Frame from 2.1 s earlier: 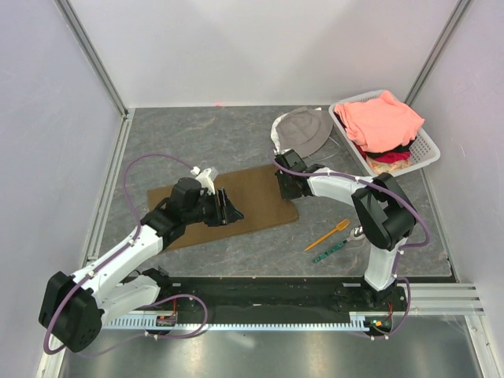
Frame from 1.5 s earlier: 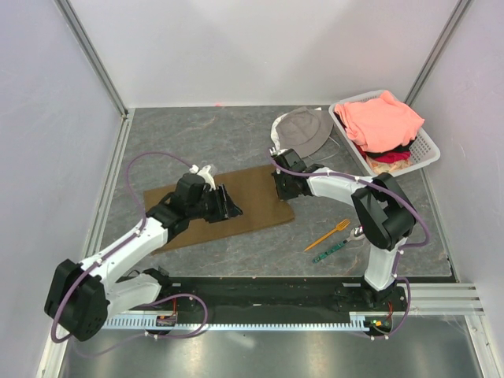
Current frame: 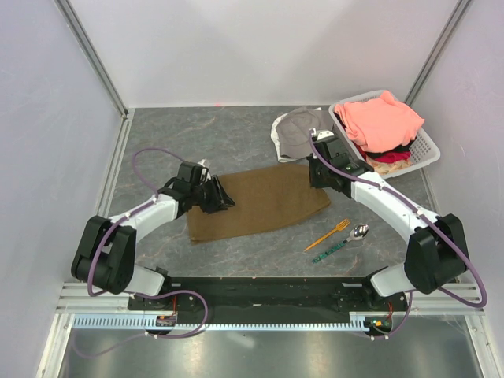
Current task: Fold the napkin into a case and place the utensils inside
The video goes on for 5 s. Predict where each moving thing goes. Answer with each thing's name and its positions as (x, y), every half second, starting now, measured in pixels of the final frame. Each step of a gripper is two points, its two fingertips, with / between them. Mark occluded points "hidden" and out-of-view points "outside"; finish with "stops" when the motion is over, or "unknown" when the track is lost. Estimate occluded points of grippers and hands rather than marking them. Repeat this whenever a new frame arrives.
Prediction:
brown cloth napkin: (254, 202) (246, 204) (237, 205) (229, 207) (227, 207) stops
robot's left gripper: (227, 207)/(233, 204) (213, 218)/(216, 216) (208, 226)/(210, 224) (206, 231)/(209, 229) (206, 232)/(208, 230) (197, 223)/(199, 221) (197, 231)/(198, 230) (196, 229)/(197, 228) (188, 215)/(193, 209) (201, 214)/(207, 210) (203, 207)/(213, 202)
robot's right gripper: (313, 180)/(313, 180) (283, 183)/(283, 183) (255, 191)/(255, 191) (234, 197)/(234, 197) (222, 199)/(222, 199) (214, 204)/(214, 204) (209, 206)/(209, 206) (203, 208)/(203, 208) (192, 211)/(204, 208) (215, 186)/(232, 183) (221, 198)/(234, 195)

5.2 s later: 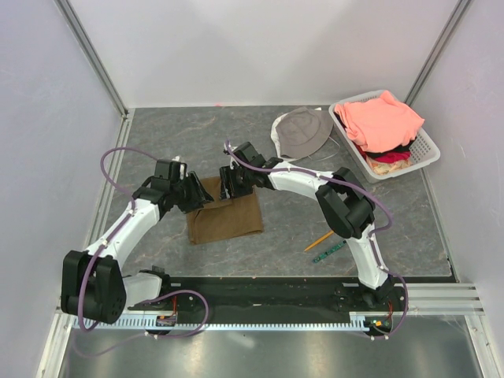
brown cloth napkin: (224, 206) (224, 206) (224, 206) (224, 206) (227, 209) (231, 212) (231, 211) stops
robot's left gripper: (203, 205)/(212, 199) (201, 201)/(209, 196) (198, 202)/(208, 196) (206, 202)/(212, 198) (214, 220)/(219, 216) (239, 226)/(245, 220) (239, 213)/(244, 209) (244, 221)/(248, 217) (230, 218)/(239, 212) (211, 237)/(219, 231) (204, 245)/(212, 238)
robot's right gripper: (221, 199)/(232, 197) (221, 199)/(221, 199) (190, 180)/(198, 182) (214, 187)/(224, 187) (241, 212)/(244, 212) (235, 179)/(238, 178) (242, 192)/(250, 189) (245, 200)/(249, 199) (252, 195)/(269, 192) (276, 206)/(289, 206) (279, 209)/(291, 211)

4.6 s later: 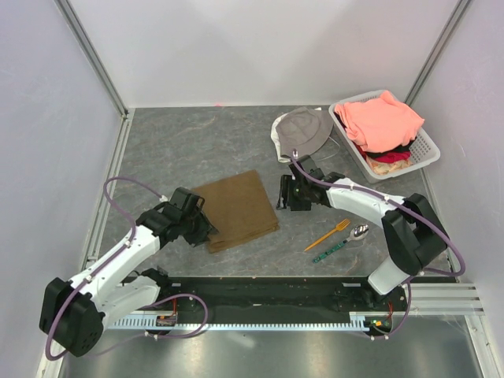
robot's left gripper: (209, 238)/(217, 231) (205, 245)/(212, 239) (212, 242)/(214, 241) (213, 244)/(213, 244) (213, 244)/(213, 244) (214, 244)/(214, 244) (213, 244)/(213, 244) (214, 245)/(214, 245) (215, 242)/(215, 242) (212, 246)/(212, 246) (212, 251)/(212, 251)
robot's right gripper: (278, 207)/(291, 208) (278, 209)/(290, 211) (275, 210)/(286, 212) (277, 217)/(284, 218) (274, 220)/(280, 222) (272, 221)/(278, 223) (272, 221)/(278, 223) (274, 221)/(275, 221) (275, 217)/(275, 217) (277, 220)/(277, 220) (277, 223)/(277, 223)

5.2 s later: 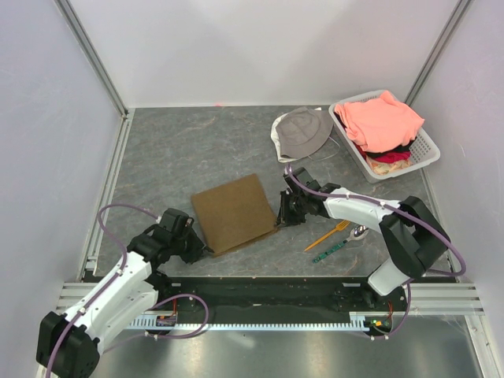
robot's left gripper: (212, 252)/(212, 252) (206, 260)/(213, 253) (218, 236)/(218, 236) (211, 253)/(211, 253) (200, 205)/(200, 205) (199, 197)/(199, 197) (195, 203)/(195, 203) (192, 197)/(192, 197) (189, 201)/(189, 201) (191, 191)/(191, 191) (217, 236)/(217, 236)
robot's right gripper: (277, 225)/(277, 225) (276, 228)/(286, 228) (267, 215)/(274, 215) (270, 226)/(273, 226) (232, 224)/(237, 224) (213, 245)/(213, 245) (213, 253)/(213, 253) (212, 252)/(212, 252) (207, 255)/(207, 255) (214, 241)/(216, 240) (231, 182)/(235, 182)

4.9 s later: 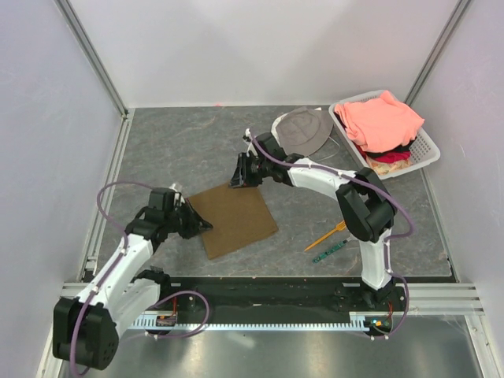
robot's left gripper: (212, 226)/(212, 226) (216, 250)/(216, 250) (217, 239)/(217, 239) (231, 209)/(231, 209) (241, 220)/(241, 220) (239, 223)/(243, 222) (239, 225)/(243, 224) (241, 226)/(245, 225) (242, 227)/(245, 226) (246, 226)/(251, 225) (230, 223)/(230, 223)
robot's right gripper: (230, 186)/(233, 186) (240, 183)/(243, 183) (246, 177)/(252, 177) (260, 198)/(275, 196) (278, 217)/(283, 216) (275, 226)/(280, 226) (271, 228)/(276, 228) (272, 230)/(276, 230) (272, 231)/(275, 231) (273, 227)/(273, 227) (249, 211)/(249, 211)

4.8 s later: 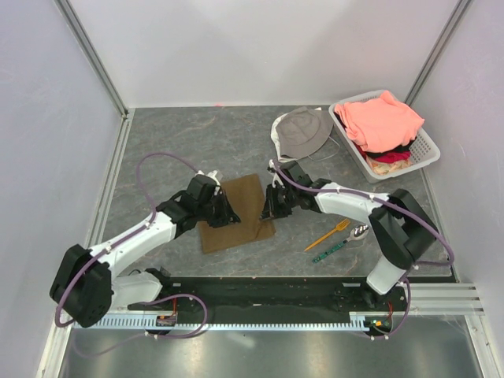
robot's left gripper: (239, 220)/(239, 220) (216, 243)/(216, 243) (211, 243)/(211, 243) (206, 247)/(206, 247) (198, 239)/(198, 239) (185, 225)/(185, 225) (192, 224)/(192, 224) (211, 224)/(211, 224) (222, 230)/(222, 230) (216, 237)/(216, 237) (211, 232)/(211, 232)
robot's right gripper: (261, 219)/(261, 219) (225, 204)/(225, 204) (209, 198)/(209, 198) (205, 194)/(205, 194) (203, 194)/(203, 194) (202, 195)/(202, 195) (200, 193)/(200, 193) (199, 189)/(202, 190) (218, 174)/(226, 176) (238, 180)/(244, 182) (236, 170)/(246, 171)

